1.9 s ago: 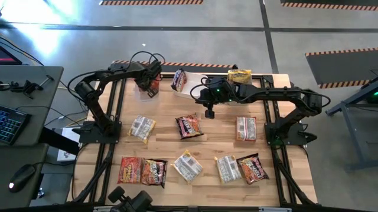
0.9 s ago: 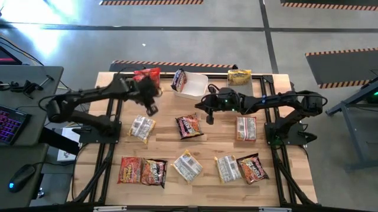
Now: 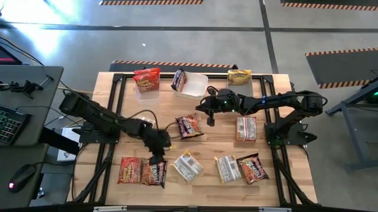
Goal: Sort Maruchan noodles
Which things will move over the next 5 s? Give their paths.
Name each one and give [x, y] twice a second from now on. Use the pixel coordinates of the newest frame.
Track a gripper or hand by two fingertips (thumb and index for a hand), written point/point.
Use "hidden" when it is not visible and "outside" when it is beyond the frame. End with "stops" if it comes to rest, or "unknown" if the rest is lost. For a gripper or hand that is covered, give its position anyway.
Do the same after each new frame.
black ramen packet: [154, 173] [154, 173] [157, 167] [165, 152] [174, 132] [184, 111] [189, 101] [191, 95] [192, 91] [192, 92] [190, 98]
robot's left gripper: [164, 156]/[164, 162] [161, 162]/[161, 169] [163, 162]/[163, 162] [172, 143]/[172, 143] [179, 117]/[179, 117] [181, 102]/[181, 102] [183, 91]/[183, 91] [187, 87]/[187, 87] [185, 84]/[185, 84] [185, 85]/[186, 86] [170, 90]/[173, 98]
robot's right gripper: [196, 109]/[196, 108] [196, 109]/[196, 109] [197, 110]/[197, 109] [199, 111]/[199, 110] [195, 119]/[196, 112] [198, 110]/[202, 102] [210, 107]/[211, 100] [200, 101]/[202, 93] [194, 100]/[196, 92] [195, 96]/[196, 92] [196, 100]/[196, 97]

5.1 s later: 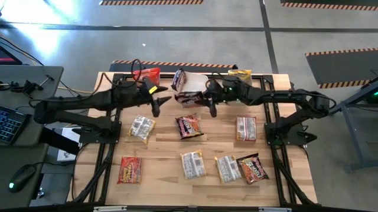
black ramen packet: [190, 100] [187, 102] [187, 101] [187, 92] [186, 82] [186, 77] [187, 81] stops
robot's left gripper: [168, 89]/[172, 97] [181, 90]/[183, 101] [188, 94]/[188, 104] [186, 96]/[186, 98] [179, 79]/[180, 81] [183, 76]/[185, 77] [182, 79]/[183, 80] [180, 76]/[183, 79] [181, 77]/[184, 80] [183, 74]/[185, 76] [185, 73]/[186, 74]
robot's right gripper: [196, 101]/[196, 98] [193, 103]/[193, 100] [193, 103]/[193, 100] [193, 100]/[194, 95] [207, 90]/[208, 86] [206, 88]/[206, 87] [207, 90]/[207, 90] [208, 91]/[208, 91] stops

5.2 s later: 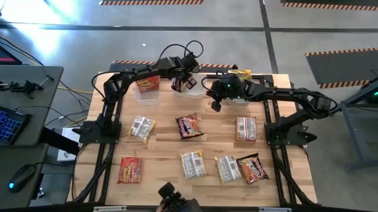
robot's left gripper: [184, 74]/[185, 75] [182, 77]/[184, 79] [185, 71]/[188, 74] [193, 76]/[195, 79] [189, 80]/[191, 82] [198, 73]/[199, 75] [198, 78]/[199, 80] [183, 87]/[184, 89] [179, 97]/[180, 99] stops
robot's right gripper: [206, 94]/[207, 93] [206, 93]/[206, 93] [206, 93]/[206, 93] [206, 93]/[206, 93] [206, 93]/[206, 93] [205, 92]/[205, 92] [206, 97]/[206, 97] [204, 102]/[204, 102] [196, 102]/[196, 102] [198, 94]/[198, 94] [198, 94]/[198, 94]

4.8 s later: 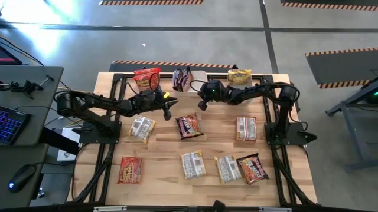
yellow and white ramen packet: [228, 168] [228, 168] [228, 168] [228, 168] [227, 168] [224, 166] [221, 163] [221, 163] [221, 163] [216, 156] [211, 149]
robot's left gripper: [177, 99]/[178, 101] [178, 100]/[179, 102] [179, 102]/[179, 104] [181, 108]/[181, 110] [181, 109]/[182, 111] [187, 118]/[186, 121] [205, 136]/[203, 142] [209, 147]/[207, 153] [203, 146]/[202, 149] [199, 142]/[199, 144] [194, 136]/[194, 137]
robot's right gripper: [198, 94]/[198, 94] [202, 102]/[202, 102] [221, 140]/[221, 140] [221, 162]/[221, 156] [218, 163]/[217, 159] [213, 152]/[213, 152] [218, 147]/[217, 146] [223, 143]/[223, 139] [216, 156]/[216, 149] [212, 156]/[212, 153] [207, 145]/[207, 145]

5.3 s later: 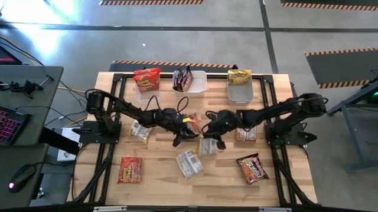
yellow and white ramen packet: [208, 144] [203, 140] [198, 136] [198, 134] [198, 133] [197, 133] [197, 132] [198, 126] [197, 104] [198, 98] [199, 92]
robot's left gripper: [195, 135]/[194, 138] [195, 131]/[194, 135] [195, 134]/[194, 137] [188, 117]/[187, 121] [194, 122]/[192, 128] [198, 124]/[196, 131] [197, 127]/[197, 128] [198, 118]/[198, 118] [199, 97]/[199, 97] [198, 90]/[198, 90] [197, 90]/[197, 90]
robot's right gripper: [202, 137]/[202, 137] [198, 132]/[198, 132] [198, 128]/[198, 128] [198, 130]/[198, 130] [198, 129]/[198, 129] [198, 129]/[198, 129] [197, 128]/[197, 128] [203, 120]/[203, 115] [209, 113]/[214, 106] [196, 104]/[204, 96] [195, 98]/[204, 91]

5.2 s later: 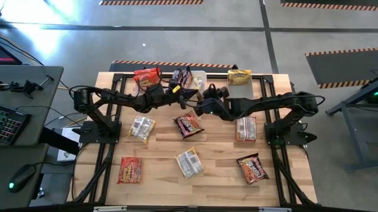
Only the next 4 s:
yellow and white ramen packet: [199, 90] [195, 88] [196, 88] [202, 87] [215, 85] [229, 83] [238, 82] stops
hand on the right: outside outside outside outside outside outside [276, 207]/[274, 201] [269, 202]/[272, 196] [270, 201]/[277, 196]
robot's left gripper: [198, 91]/[198, 91] [199, 93]/[199, 93] [199, 94]/[199, 94] [196, 88]/[197, 91] [193, 92]/[194, 95] [193, 95]/[193, 97] [193, 96]/[193, 98] [194, 100]/[194, 102] [195, 101]/[195, 104]
robot's right gripper: [198, 97]/[207, 91] [198, 98]/[206, 90] [198, 96]/[202, 92] [204, 91]/[207, 89] [233, 86]/[234, 82] [244, 85]/[244, 81] [242, 86]/[242, 83] [241, 86]/[241, 81] [244, 82]/[245, 76]

